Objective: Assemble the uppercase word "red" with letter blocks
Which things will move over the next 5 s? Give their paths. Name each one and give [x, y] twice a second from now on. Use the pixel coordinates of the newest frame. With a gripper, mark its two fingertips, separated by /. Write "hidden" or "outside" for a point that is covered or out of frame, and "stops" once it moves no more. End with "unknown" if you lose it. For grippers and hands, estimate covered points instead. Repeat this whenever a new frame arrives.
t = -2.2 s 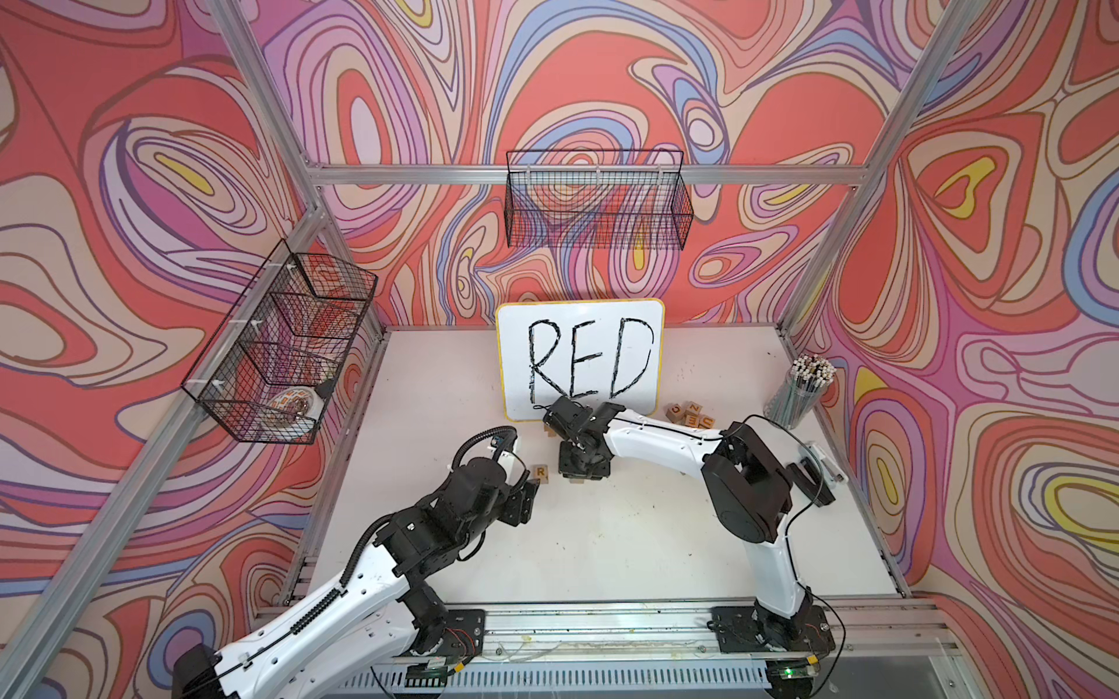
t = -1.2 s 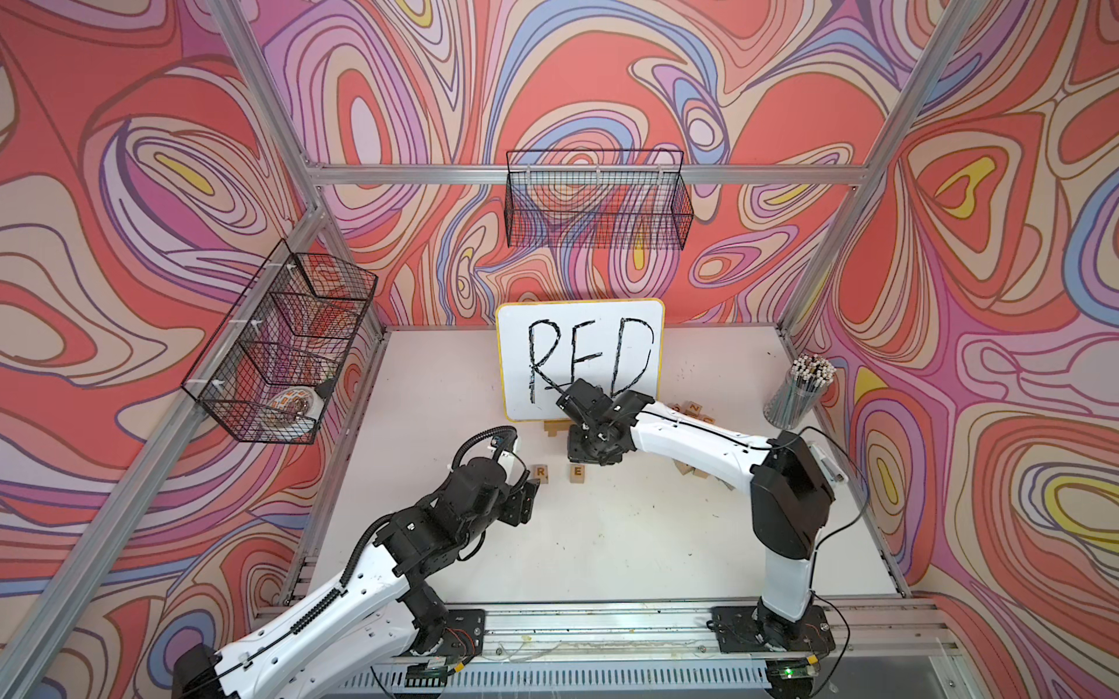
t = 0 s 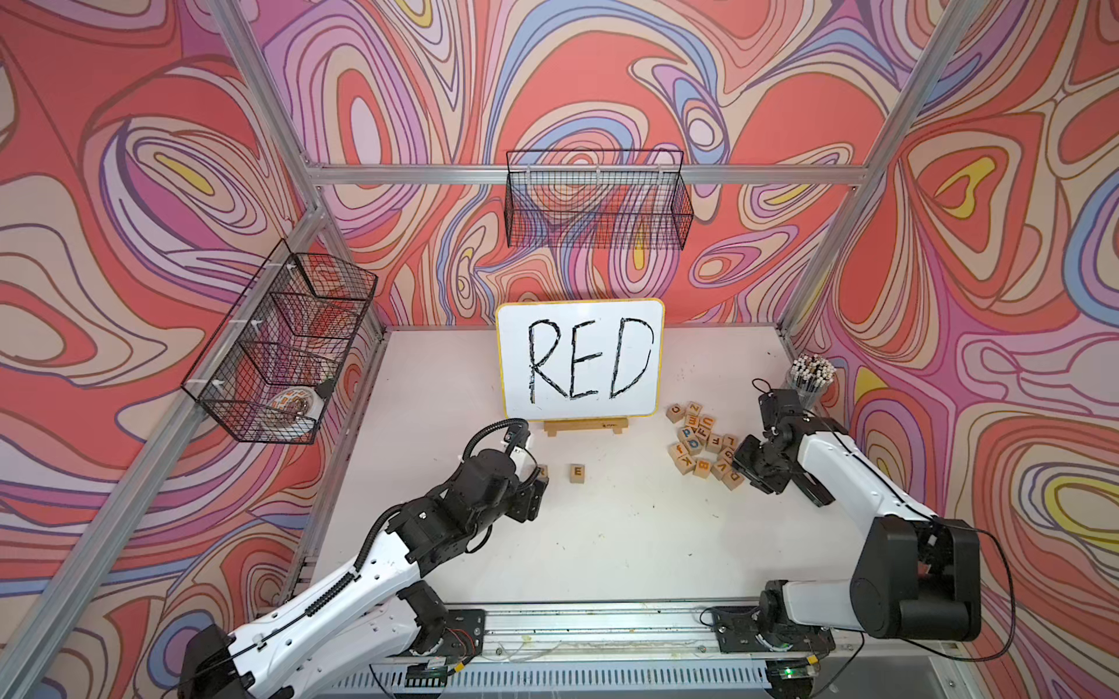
right gripper: [734, 467]/[755, 484] [729, 469]/[749, 487] [728, 470]/[745, 487] [731, 472]/[745, 487] [733, 473]/[747, 486] [711, 460]/[726, 470] [644, 462]/[662, 462] [621, 470]/[637, 466] [613, 469]/[629, 463] stops

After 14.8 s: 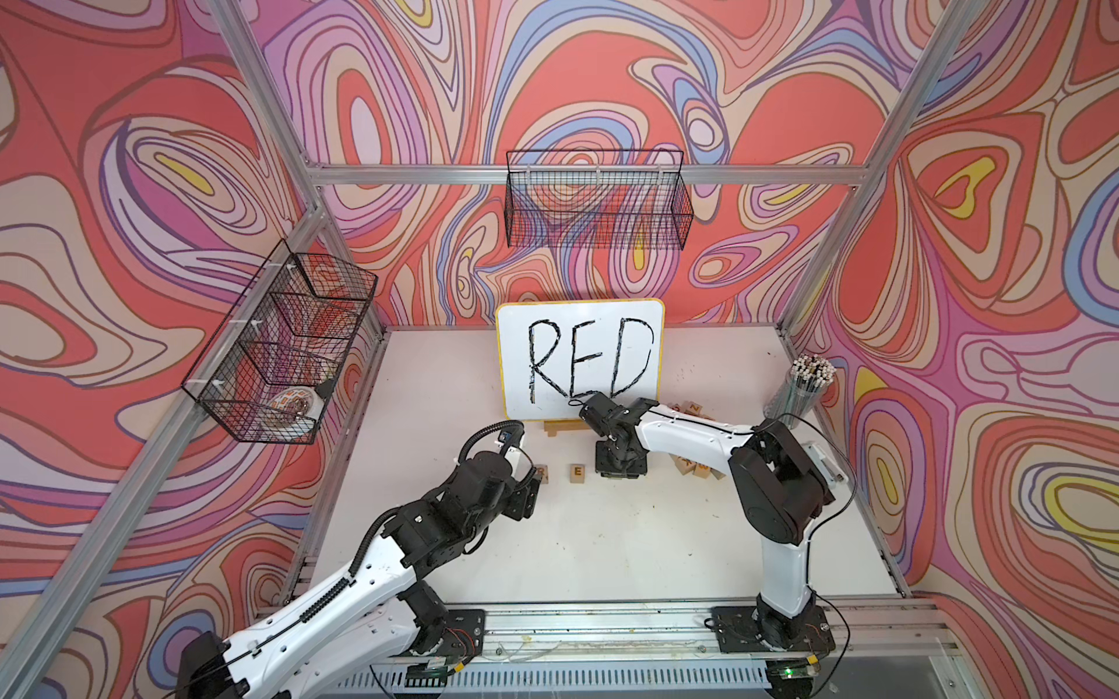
left gripper: [526, 488]/[537, 491] [526, 488]/[537, 491] [526, 488]/[537, 491] [526, 488]/[537, 491] [526, 488]/[537, 491] [526, 488]/[537, 491] [526, 488]/[537, 491] [526, 488]/[537, 491] [523, 485]/[535, 488] [479, 446]/[510, 448] [408, 448]/[471, 436]
right gripper: [603, 474]/[622, 474] [603, 474]/[622, 474] [603, 474]/[622, 474] [603, 474]/[622, 474] [603, 474]/[623, 474] [601, 475]/[628, 475] [601, 475]/[628, 475] [599, 470]/[626, 470] [605, 461]/[633, 461] [658, 431]/[684, 436] [711, 419]/[745, 425]

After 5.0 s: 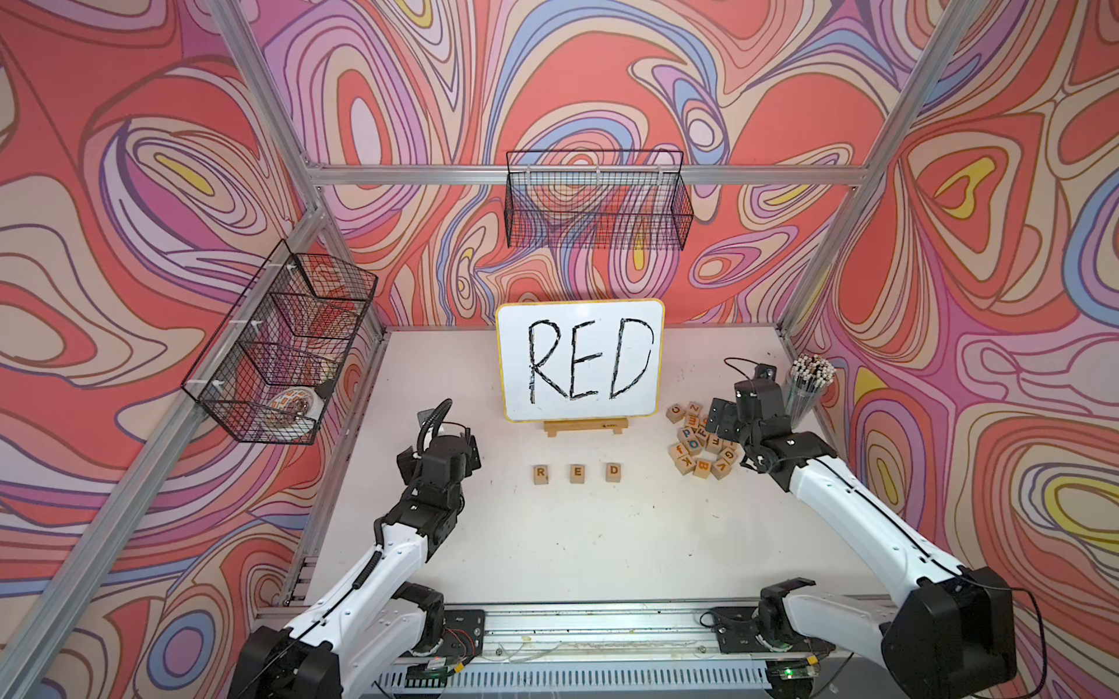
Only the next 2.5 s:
left gripper: [409, 447]/[472, 435] [400, 454]/[460, 438] [400, 432]/[456, 420] [404, 433]/[461, 423] stops
right gripper: [710, 419]/[743, 425] [727, 417]/[773, 428] [732, 407]/[781, 419] [736, 397]/[788, 410] [719, 404]/[771, 414] [710, 402]/[763, 413]

